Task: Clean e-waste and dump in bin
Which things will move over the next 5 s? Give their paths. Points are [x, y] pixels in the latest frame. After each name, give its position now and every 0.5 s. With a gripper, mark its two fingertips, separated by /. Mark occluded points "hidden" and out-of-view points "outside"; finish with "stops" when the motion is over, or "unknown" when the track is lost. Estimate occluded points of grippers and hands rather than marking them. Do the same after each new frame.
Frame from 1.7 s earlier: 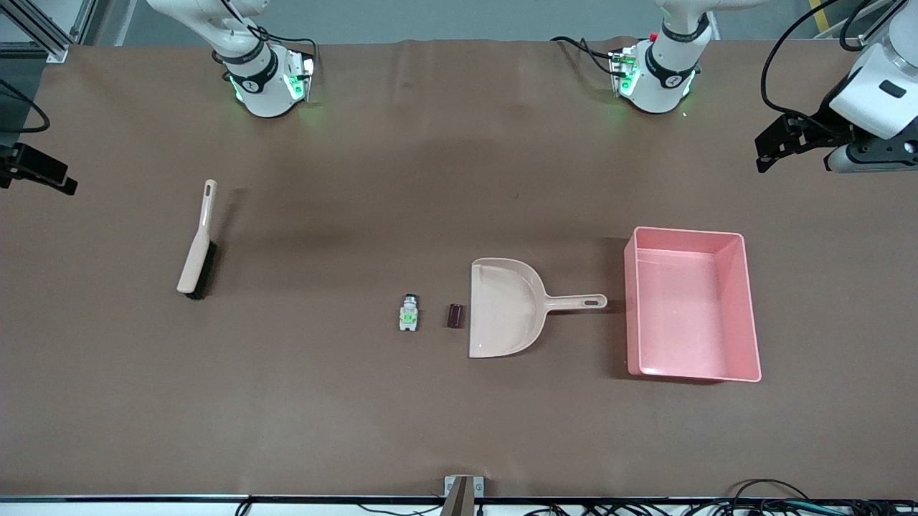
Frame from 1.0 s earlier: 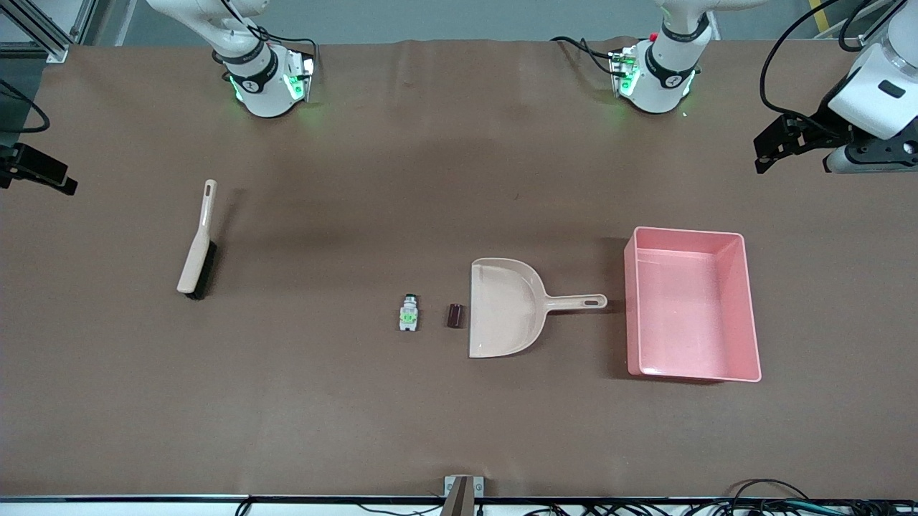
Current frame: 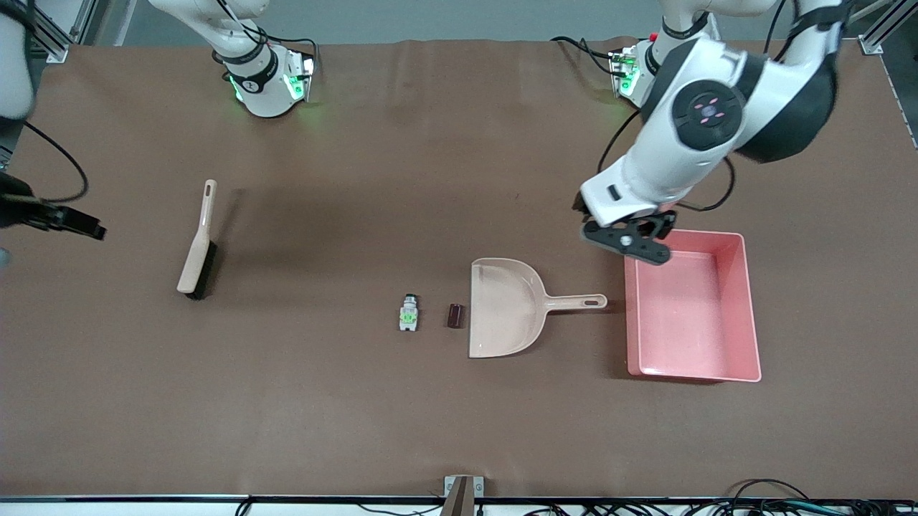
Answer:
robot's left gripper: [585, 219]/[634, 235] [559, 232]/[594, 260] [563, 251]/[585, 287] [567, 262]/[579, 298] [564, 270]/[574, 305] [559, 281]/[567, 314] [560, 285]/[567, 314] [561, 289]/[565, 311] stops
robot's right gripper: [53, 226]/[103, 235] [127, 251]/[167, 259] [167, 237]/[202, 244] [184, 229]/[215, 234] [192, 224]/[217, 228] [190, 217]/[214, 220] [190, 216]/[211, 219] [191, 218]/[211, 221] [196, 223]/[214, 226] stops

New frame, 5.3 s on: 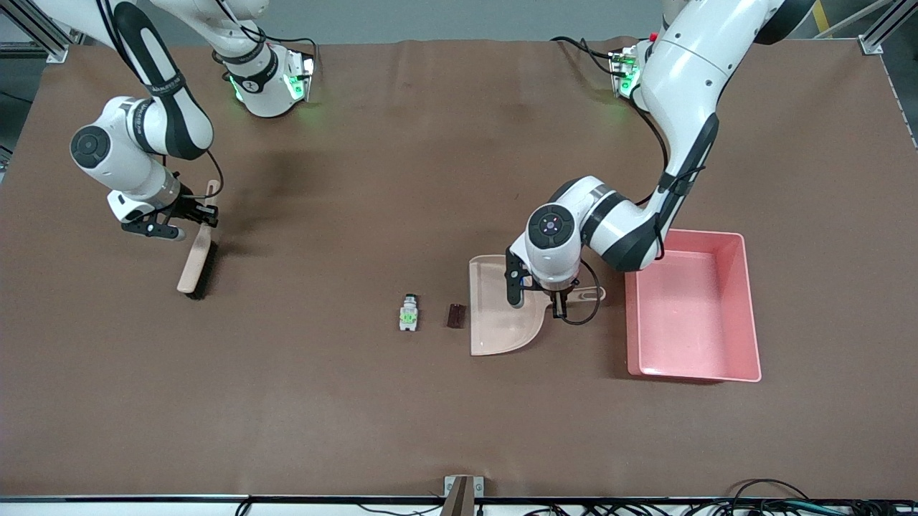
beige hand brush: [201, 244] [210, 253] [250, 267] [325, 271] [379, 279] [390, 278] [402, 277] [419, 276] [437, 275] [451, 275] [463, 274]
small white and green electronic part: [409, 312] [409, 312] [409, 312] [409, 312] [409, 313] [409, 313] [412, 314] [427, 314] [443, 314] [454, 314] [463, 314]
dark cylindrical capacitor: [456, 315] [456, 315] [456, 315] [456, 315] [456, 315] [456, 315] [457, 315] [459, 316] [462, 317] [468, 317] [476, 317]
robot's right gripper: [204, 222]/[213, 223] [206, 230]/[216, 231] [249, 243]/[259, 244] [330, 249]/[340, 251] [389, 257]/[399, 259] [394, 257]/[404, 259] [404, 256]/[414, 258] [425, 255]/[435, 257] [443, 253]/[453, 255] [456, 249]/[466, 251] [467, 249]/[477, 251]

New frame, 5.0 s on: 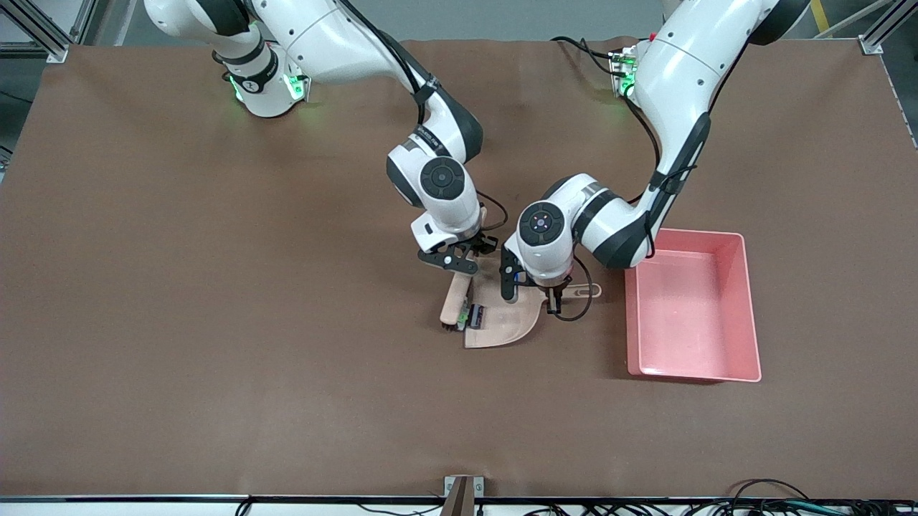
beige hand brush: [463, 274] [474, 269] [480, 264] [487, 257] [492, 248] [490, 229] [449, 230] [396, 233] [331, 239] [266, 244] [233, 246]
beige dustpan: [514, 297] [514, 297] [514, 297] [514, 297] [514, 297] [512, 297] [501, 297] [519, 297] [568, 297] [616, 298] [666, 301]
small white and green electronic part: [463, 314] [472, 311] [477, 308] [479, 309] [481, 309] [482, 305] [468, 304] [490, 304] [546, 305] [601, 305] [649, 307]
dark cylindrical capacitor: [476, 317] [519, 322] [521, 321] [521, 321] [521, 321] [519, 321] [507, 323] [527, 324] [578, 324] [630, 324] [673, 325]
robot's left gripper: [557, 284]/[558, 297] [557, 284]/[557, 297] [557, 284]/[557, 297] [557, 284]/[558, 298] [558, 285]/[559, 298] [559, 285]/[560, 298] [552, 288]/[552, 302] [544, 293]/[545, 307] [571, 294]/[574, 309] [639, 277]/[643, 293] [755, 285]/[759, 303]
robot's right gripper: [467, 249]/[477, 251] [480, 245]/[490, 248] [489, 239]/[499, 242] [499, 233]/[509, 238] [502, 228]/[512, 232] [501, 198]/[511, 201] [468, 182]/[479, 184] [386, 231]/[397, 232] [292, 244]/[303, 246] [248, 230]/[258, 232] [232, 222]/[242, 223]

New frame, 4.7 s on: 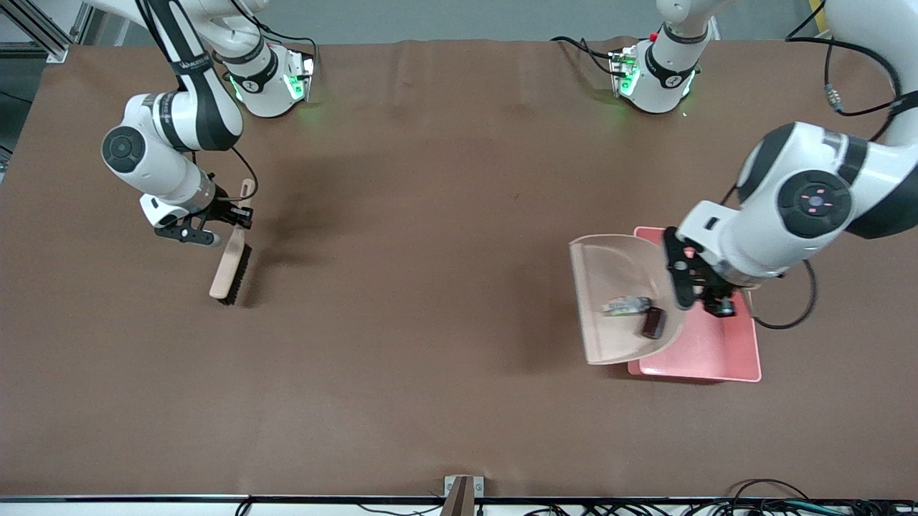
beige dustpan: [638, 298] [690, 303] [742, 307] [751, 310] [702, 312] [653, 313] [607, 311] [563, 305] [521, 300] stops
small white and green electronic part: [627, 305] [668, 309] [709, 313] [733, 315] hidden hidden hidden hidden [648, 301] stops
dark cylindrical capacitor: [654, 324] [690, 325] [726, 326] [738, 328] [718, 330] [699, 331] [689, 333] [689, 333] [690, 332] [685, 329] [691, 334]
robot's left gripper: [692, 278]/[696, 295] [794, 287]/[798, 305] [822, 291]/[824, 308] [846, 299]/[849, 316] [863, 303]/[865, 321] [773, 300]/[778, 318] [618, 290]/[622, 306] [572, 286]/[574, 300] [566, 290]/[566, 304] [562, 288]/[563, 303] [556, 275]/[565, 312]
robot's right gripper: [238, 223]/[248, 225] [228, 224]/[238, 225] [225, 226]/[235, 227] [214, 226]/[243, 229] [203, 234]/[237, 238] [179, 232]/[215, 236] [111, 195]/[154, 201] [38, 156]/[90, 161] outside/[57, 182] outside/[57, 196] [9, 189]/[74, 195]

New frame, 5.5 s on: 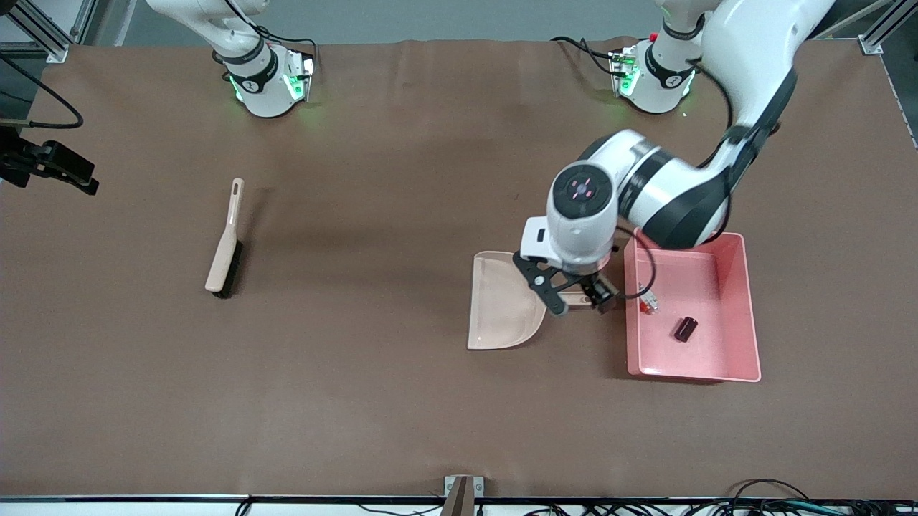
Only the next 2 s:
robot's left gripper: [567, 267]/[596, 302] [612, 272]/[666, 288] [697, 236]/[763, 237] [738, 189]/[801, 187] [743, 164]/[807, 166]

